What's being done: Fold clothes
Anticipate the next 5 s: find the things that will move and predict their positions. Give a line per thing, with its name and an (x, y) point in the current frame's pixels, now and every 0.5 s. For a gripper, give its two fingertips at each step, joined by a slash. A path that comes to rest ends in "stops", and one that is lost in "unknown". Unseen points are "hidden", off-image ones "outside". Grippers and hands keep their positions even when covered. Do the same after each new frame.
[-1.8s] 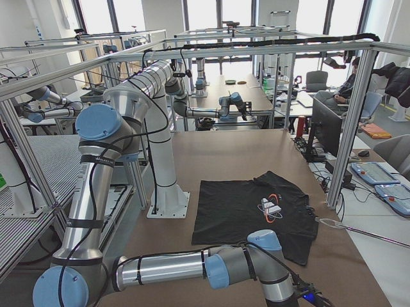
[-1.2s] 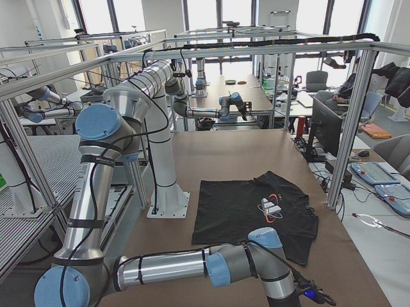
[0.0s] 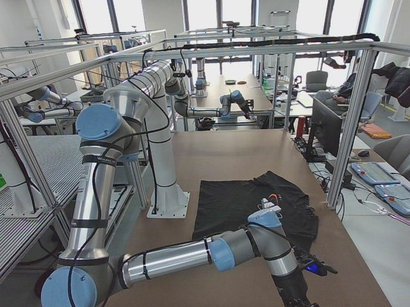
metal reacher grabber tool: (383, 212) (379, 228) (376, 239) stops
left gripper: (247, 120)/(250, 118) (252, 122)/(255, 121) (259, 129)/(260, 127) (268, 145)/(264, 143) (269, 155)/(266, 153) (271, 165)/(267, 163) (272, 174)/(268, 172) (271, 174)/(268, 172) (271, 174)/(269, 172) (273, 175)/(271, 174) (275, 176)/(273, 175)
right gripper: outside outside outside (308, 285)/(307, 276) (305, 281)/(304, 273) (302, 276)/(301, 269) (299, 272)/(298, 265) stops

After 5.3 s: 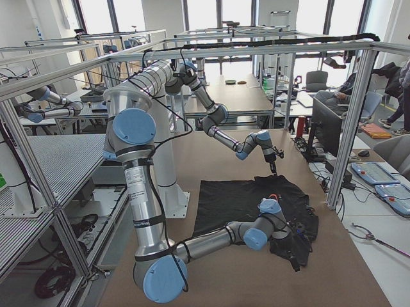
left gripper: (276, 177)/(275, 176) (276, 182)/(275, 182) (276, 188)/(275, 188) (276, 193)/(275, 193) (277, 194)/(276, 193) (278, 194)/(276, 193) (278, 193)/(276, 192) (278, 189)/(276, 187) (278, 184)/(276, 182) (279, 180)/(277, 178) (278, 177)/(276, 175)
right gripper: (297, 271)/(296, 263) (297, 270)/(296, 263) (297, 270)/(296, 263) (298, 270)/(296, 263) (305, 270)/(303, 264) (309, 270)/(307, 264) (305, 266)/(303, 263) (303, 249)/(300, 247) (299, 232)/(297, 231) (290, 214)/(288, 213) (281, 203)/(279, 201)

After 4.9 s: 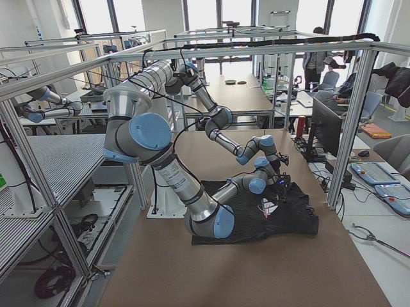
left gripper: (280, 177)/(277, 175) (274, 179)/(271, 177) (266, 180)/(263, 178) (236, 180)/(234, 178) (217, 180)/(216, 178) (203, 180)/(202, 178) stops
right gripper: (284, 201)/(282, 199) (272, 210)/(270, 206) (258, 218)/(256, 214) (226, 226)/(225, 221) (210, 231)/(208, 225) (201, 233)/(199, 228) (201, 235)/(199, 230) (201, 237)/(199, 232) (201, 239)/(199, 235) (198, 242)/(196, 238) (194, 246)/(193, 241)

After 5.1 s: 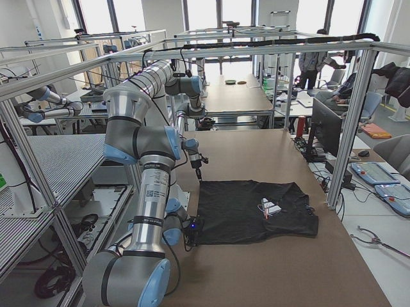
black t-shirt: (254, 210) (254, 210) (254, 210) (254, 210) (254, 210) (254, 209) (252, 205) (251, 202) (242, 201) (227, 202) (229, 202)
left gripper: (201, 182)/(200, 181) (201, 182)/(200, 181) (201, 182)/(200, 181) (201, 182)/(200, 181) (201, 181)/(200, 180) (203, 175)/(202, 175) (206, 165)/(205, 164) (208, 154)/(208, 154) (208, 151)/(207, 150) (205, 151)/(204, 150) (221, 153)/(220, 152)
right gripper: (193, 246)/(193, 242) (193, 246)/(193, 242) (192, 245)/(192, 243) (193, 244)/(193, 242) (193, 242)/(193, 240) (196, 235)/(195, 233) (198, 223)/(198, 221) (201, 211)/(201, 209) (198, 204)/(198, 202) (192, 200)/(191, 198) (208, 207)/(207, 205)

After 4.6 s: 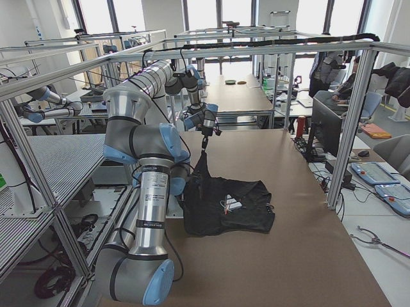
black t-shirt: (224, 203) (232, 202) (238, 203) (241, 204) (244, 205) (246, 207) (246, 207) (246, 207) (246, 206) (247, 206) (260, 202)
left gripper: (204, 151)/(203, 150) (228, 154)/(227, 153) (246, 157)/(245, 156) (254, 162)/(252, 161) (261, 166)/(260, 165) (264, 170)/(262, 169) (252, 171)/(250, 170) (240, 173)/(237, 172) (235, 173)/(232, 172) (239, 171)/(238, 170) (268, 172)/(267, 171)
right gripper: (190, 199)/(190, 197) (215, 209)/(214, 207) (233, 218)/(232, 216) (242, 223)/(240, 221) (250, 229)/(248, 225) (256, 233)/(253, 229) (256, 233)/(252, 230) stops

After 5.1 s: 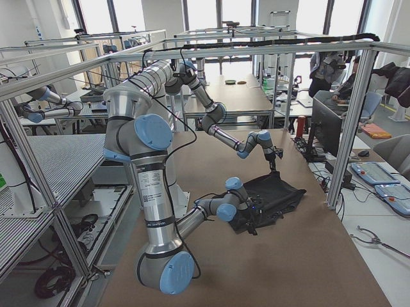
black t-shirt: (263, 201) (265, 201) (268, 202) (271, 203) (270, 203) (269, 203) (263, 205) (257, 207) (255, 207) stops
left gripper: (275, 172)/(273, 171) (281, 172)/(278, 171) (287, 172)/(284, 170) (293, 173)/(289, 170) (293, 172)/(288, 169) (291, 172)/(287, 169) (291, 172)/(286, 169) (290, 172)/(285, 169) stops
right gripper: (256, 235)/(250, 232) (252, 234)/(247, 232) (249, 233)/(244, 231) (246, 232)/(241, 231) (243, 228)/(238, 228) (239, 225)/(236, 224) (229, 224)/(226, 223) (218, 224)/(216, 222) (214, 222)/(212, 220) (213, 220)/(210, 217) (212, 217)/(209, 214)

